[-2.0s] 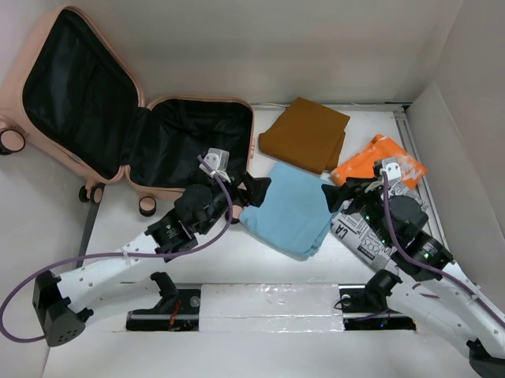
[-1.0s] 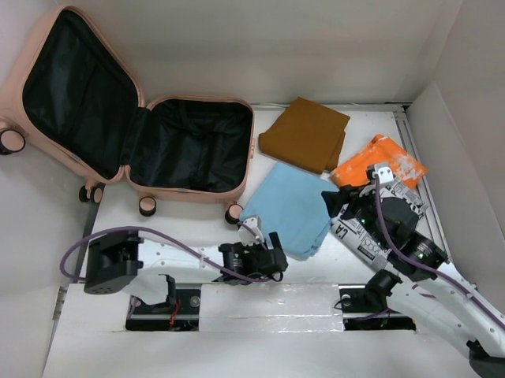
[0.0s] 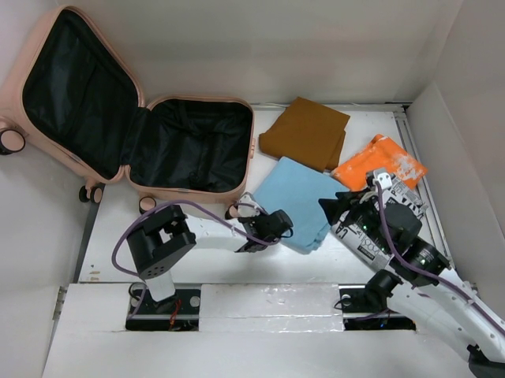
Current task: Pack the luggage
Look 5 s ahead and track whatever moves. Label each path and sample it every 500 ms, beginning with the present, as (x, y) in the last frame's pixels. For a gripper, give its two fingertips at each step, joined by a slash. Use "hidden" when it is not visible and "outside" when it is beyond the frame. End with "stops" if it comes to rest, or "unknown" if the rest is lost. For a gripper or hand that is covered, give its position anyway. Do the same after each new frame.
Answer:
light blue folded cloth: (297, 205) (295, 201) (278, 175) (240, 139) (192, 142) stops
brown folded cloth: (306, 135) (307, 133) (307, 133) (307, 132) (307, 132) (307, 132) (307, 132) (307, 133) (306, 134) (301, 145) (304, 140)
robot's left gripper: (275, 226)/(277, 224) (272, 210)/(275, 209) (263, 150)/(266, 150) (210, 109)/(213, 108) (152, 129)/(164, 123) (218, 109)/(246, 97) (297, 159)/(307, 154) (284, 162)/(297, 148) (290, 155)/(292, 154) (269, 170)/(286, 160) (278, 154)/(280, 153)
robot's right gripper: (319, 198)/(335, 193) (316, 198)/(331, 192) (311, 192)/(326, 185) (308, 189)/(322, 182) (307, 193)/(322, 186) (315, 187)/(321, 185) (345, 168)/(356, 163) (337, 177)/(349, 172) (335, 178)/(347, 173) (321, 181)/(333, 175) (325, 182)/(336, 175)

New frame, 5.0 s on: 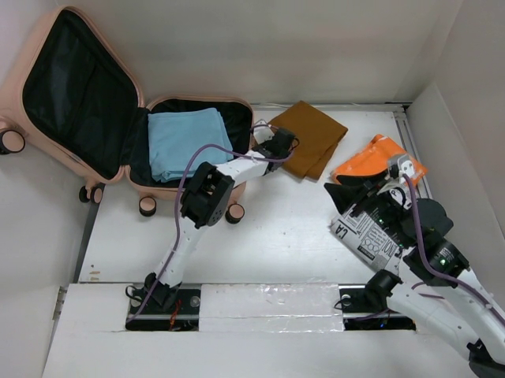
brown folded cloth: (304, 139) (308, 136) (249, 120) (206, 136) (199, 143) stops
newspaper-print folded cloth: (379, 223) (379, 223) (379, 223) (379, 223) (379, 223) (379, 223) (379, 223) (369, 225) (309, 201) stops
orange tie-dye folded cloth: (379, 171) (379, 171) (379, 171) (379, 171) (379, 171) (379, 171) (379, 171) (376, 172) (350, 176) stops
robot's left gripper: (278, 154)/(280, 153) (287, 137)/(289, 137) (233, 102)/(236, 102) (170, 135)/(172, 134) (148, 126)/(172, 112) (304, 199)/(328, 205) (328, 226)/(349, 231) (329, 219)/(331, 219) (260, 172)/(281, 170) (257, 192)/(278, 189) (275, 201)/(278, 201)
robot's right gripper: (325, 182)/(336, 175) (326, 183)/(337, 176) (320, 183)/(330, 176) (319, 187)/(329, 179) (321, 188)/(332, 180) (371, 160)/(385, 154) (362, 163)/(378, 158) (345, 167)/(360, 161) (333, 168)/(348, 162) (326, 171)/(341, 165) (327, 172)/(341, 166)

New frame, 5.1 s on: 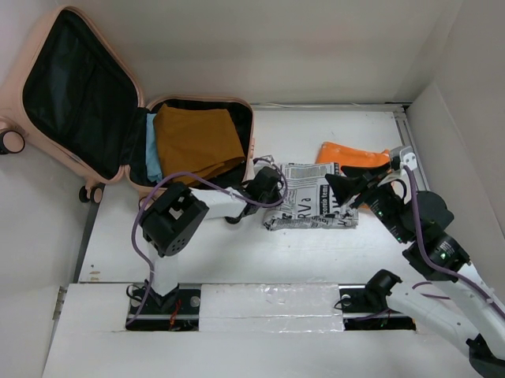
newspaper-print folded cloth: (311, 196) (311, 195) (266, 147) (217, 141) (200, 152) stops
orange tie-dye folded cloth: (353, 176) (353, 176) (349, 174) (349, 174) (349, 174) (349, 174) (349, 174) (348, 177) (332, 183) (333, 183) (302, 163)
robot's left gripper: (279, 199)/(281, 199) (282, 186)/(285, 186) (242, 105)/(245, 105) (167, 147)/(169, 146) (144, 127)/(162, 115) (293, 165)/(313, 168) (302, 163)/(322, 164) (319, 170)/(321, 170) (286, 180)/(299, 179) (300, 189)/(308, 189) (299, 162)/(301, 162)
robot's right gripper: (326, 173)/(340, 166) (329, 174)/(343, 167) (339, 173)/(353, 165) (342, 176)/(355, 167) (329, 179)/(343, 170) (346, 178)/(355, 174) (348, 181)/(359, 176) (334, 179)/(345, 174) (332, 180)/(343, 174) stops

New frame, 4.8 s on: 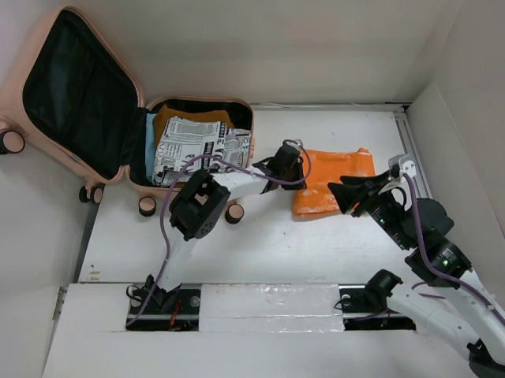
pink hard-shell suitcase: (125, 120) (125, 120) (125, 120) (125, 120) (125, 120) (125, 120) (128, 119) (161, 124) (191, 137) stops
orange tie-dye folded cloth: (334, 183) (248, 130) (197, 137) (195, 141) (196, 142) (196, 142) (196, 142) (196, 142) hidden hidden hidden
robot's left gripper: (303, 185)/(305, 185) (232, 118)/(234, 117) (152, 134)/(154, 133) (130, 146)/(140, 136) (101, 128)/(118, 112) (42, 153)/(55, 134) (54, 137)/(57, 134) (126, 140)/(128, 138) (205, 151)/(227, 155) (132, 93)/(150, 78) (100, 133)/(113, 120)
robot's right gripper: (329, 181)/(340, 176) (334, 183)/(345, 177) (332, 186)/(342, 180) (323, 189)/(333, 182) (308, 192)/(308, 192) (299, 204)/(303, 197) (293, 208)/(298, 202) (297, 205)/(303, 199) (296, 197)/(302, 192) (287, 174)/(287, 174) (269, 146)/(269, 146)

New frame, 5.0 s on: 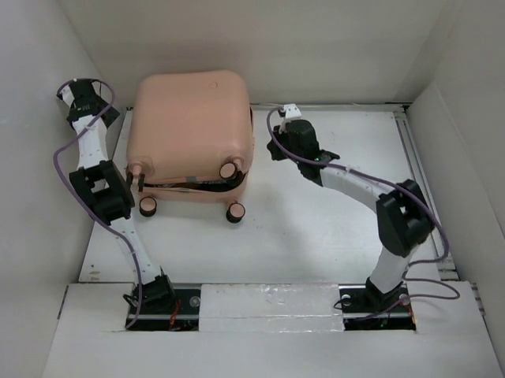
pink hard-shell suitcase: (191, 137) (202, 139) (261, 155) (255, 166) (255, 166) (255, 166) (250, 165) (252, 162) (256, 159) stops
robot's left gripper: (100, 133)/(113, 120) (137, 150)/(146, 137) (186, 184)/(197, 171) (199, 219)/(216, 208) (189, 114)/(209, 97) (177, 101)/(192, 89) (193, 153)/(204, 141) (180, 198)/(192, 184) (190, 199)/(202, 188) (171, 174)/(181, 159) (163, 135)/(170, 118)
robot's right gripper: (268, 146)/(268, 146) (263, 142)/(263, 142) (324, 153)/(324, 153) (306, 115)/(306, 115) (337, 133)/(337, 133) (329, 199)/(329, 199) (317, 191)/(317, 191) (306, 129)/(306, 129) (290, 92)/(297, 90) (288, 183)/(288, 183) (283, 229)/(289, 223)

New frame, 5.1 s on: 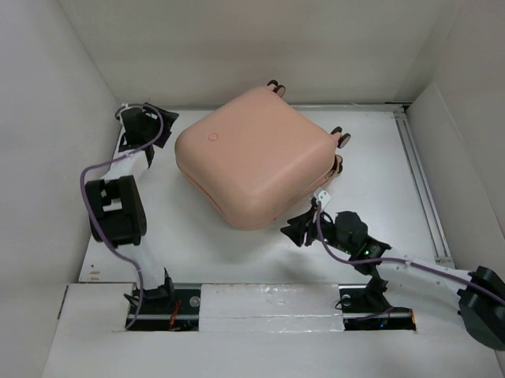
pink hard-shell suitcase: (256, 158) (258, 159) (269, 164) (276, 166) (272, 163) (272, 163) (277, 160) (295, 159) (310, 161) (311, 158) (317, 163)
robot's left gripper: (169, 131)/(176, 115) (199, 133)/(207, 121) (202, 159)/(209, 146) (186, 165)/(197, 151) (198, 203)/(199, 203) (231, 221)/(239, 220) (241, 215)/(253, 212) (252, 208)/(258, 205) (257, 202)/(261, 201) (257, 198)/(261, 196) (253, 194)/(257, 192)
robot's right gripper: (280, 229)/(286, 222) (268, 222)/(275, 216) (297, 223)/(297, 223) (319, 215)/(319, 215) (313, 213)/(313, 213) (314, 215)/(314, 215) (314, 216)/(314, 216) (309, 234)/(309, 234) (307, 233)/(307, 233) (297, 236)/(297, 236) (278, 237)/(278, 237)

